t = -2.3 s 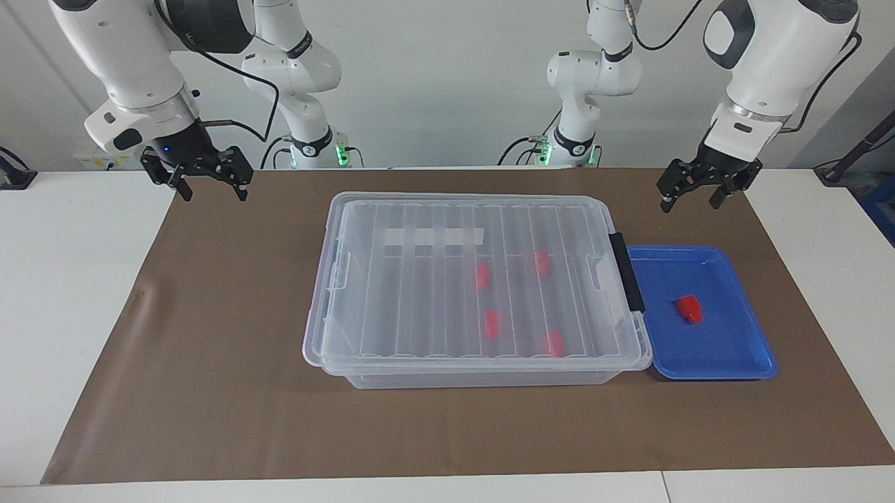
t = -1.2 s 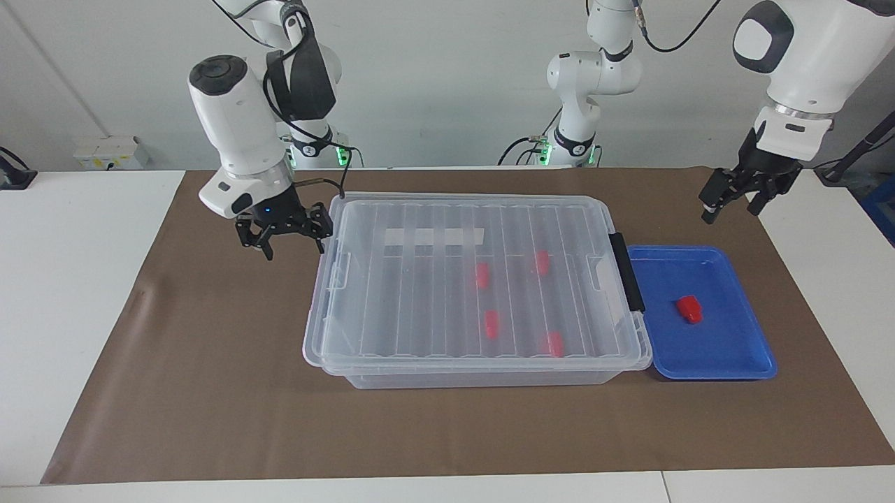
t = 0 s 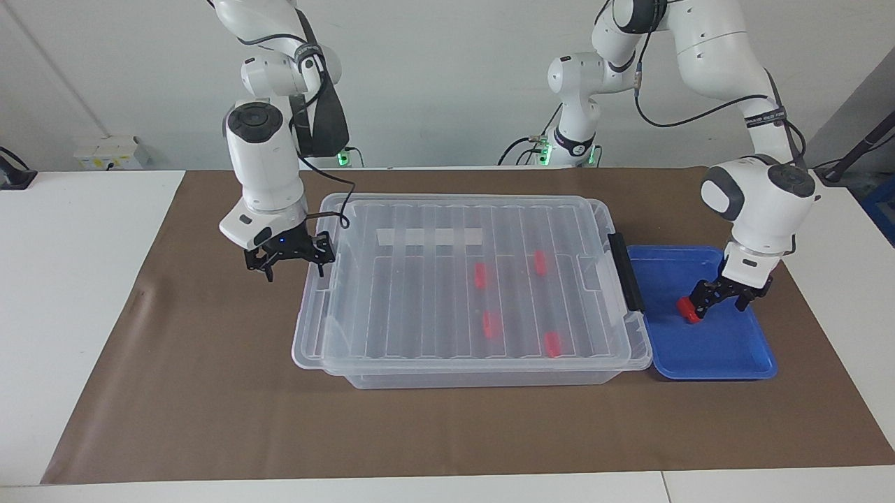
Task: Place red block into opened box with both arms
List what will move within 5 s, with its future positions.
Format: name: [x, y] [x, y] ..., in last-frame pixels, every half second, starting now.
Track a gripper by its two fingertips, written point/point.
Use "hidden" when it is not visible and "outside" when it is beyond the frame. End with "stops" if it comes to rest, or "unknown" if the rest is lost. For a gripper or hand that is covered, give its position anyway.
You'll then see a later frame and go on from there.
clear plastic lid: [461, 279] [439, 279] [421, 279] [410, 279] [395, 279] [382, 278] [374, 278] [366, 278] stops
red block: [688, 309] [691, 312] [692, 314] [692, 314] [697, 288] [691, 261] [645, 265] [603, 269] [580, 277] [565, 289] [565, 309]
robot's left gripper: [704, 315]/[741, 307] [689, 322]/[725, 315] [680, 324]/[703, 320] [686, 322]/[697, 319] [715, 287]/[728, 283] [692, 281]/[703, 275] [655, 281]/[664, 273] [609, 294]/[618, 287] [578, 290]/[590, 285] [557, 299]/[570, 296] [557, 321]/[569, 317]
robot's right gripper: [272, 278]/[319, 274] [249, 280]/[297, 278] [232, 279]/[281, 279] [216, 274]/[265, 276] [202, 270]/[251, 273] [190, 265]/[240, 269] [181, 262]/[232, 267] [172, 261]/[224, 266] [166, 261]/[218, 266] [176, 245]/[227, 250] [196, 206]/[245, 210]

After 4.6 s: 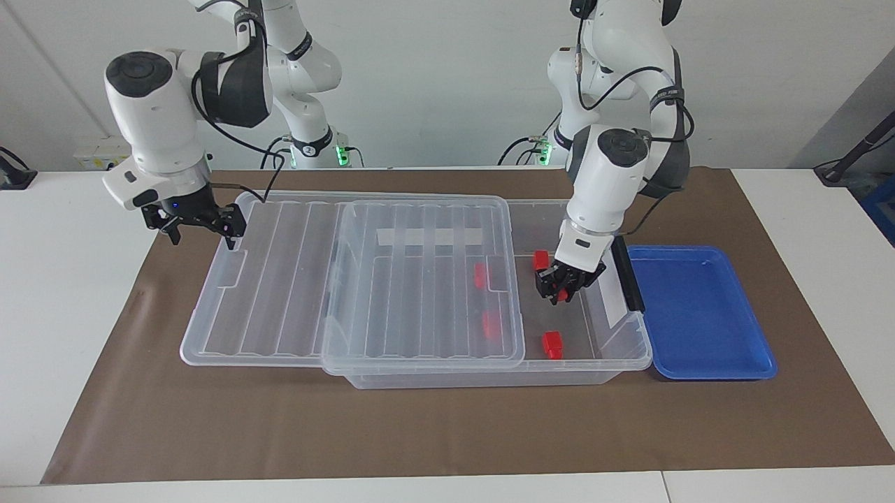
red block: [561, 292] [565, 310] [566, 312] [563, 313] [560, 314] stops
robot's left gripper: [555, 302]/[567, 299] [559, 321]/[571, 318] [560, 322]/[573, 319] [556, 326]/[567, 323] [554, 323]/[566, 320] [553, 324]/[565, 322] [553, 324]/[565, 322] [545, 324]/[574, 318] [544, 323]/[579, 315] [552, 302]/[588, 293] [562, 268]/[599, 254]
robot's right gripper: [179, 241]/[230, 246] [197, 201]/[246, 205] [197, 186]/[246, 190] [198, 187]/[247, 190] [197, 187]/[246, 190] [197, 187]/[246, 191] [197, 187]/[246, 191] [197, 187]/[246, 191] [198, 187]/[246, 191] [197, 187]/[246, 191] [201, 196]/[241, 198]

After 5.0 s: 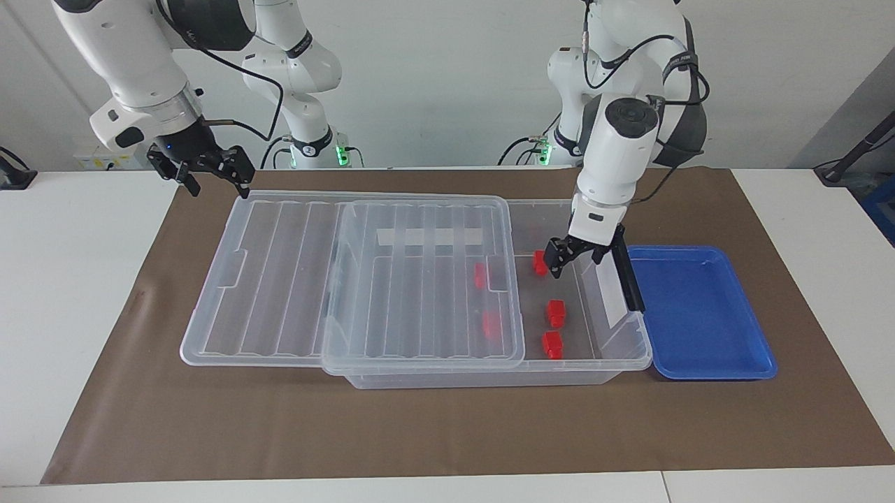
clear plastic lid: [359, 278] [359, 278] [359, 278] [359, 278] [361, 278] [381, 279] [409, 279] [433, 279] [452, 279] [461, 279] [472, 278]
robot's left gripper: [563, 266]/[601, 252] [652, 226]/[694, 213] [714, 200]/[763, 193] [714, 199]/[763, 192] [700, 200]/[749, 194] [697, 200]/[747, 195] [691, 200]/[739, 197] [685, 201]/[731, 197] stops
robot's right gripper: [202, 198]/[240, 199] [204, 219]/[204, 219] [169, 263]/[169, 262] [189, 292]/[190, 292] [200, 294]/[200, 293] [228, 297]/[228, 297] [261, 299]/[261, 298] [280, 297]/[280, 297] [295, 296]/[295, 296] [303, 295]/[303, 295] [316, 293]/[316, 293]

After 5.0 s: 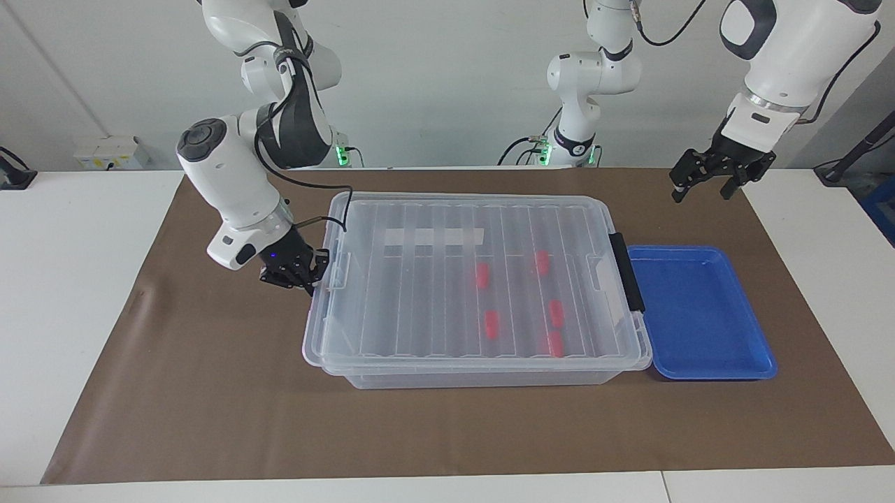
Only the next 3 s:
robot's right gripper: [316, 293]/[316, 293] [316, 293]/[317, 292] [287, 288]/[291, 287] [237, 227]/[274, 224] [212, 186]/[260, 187] [197, 184]/[249, 188] [201, 182]/[251, 185]

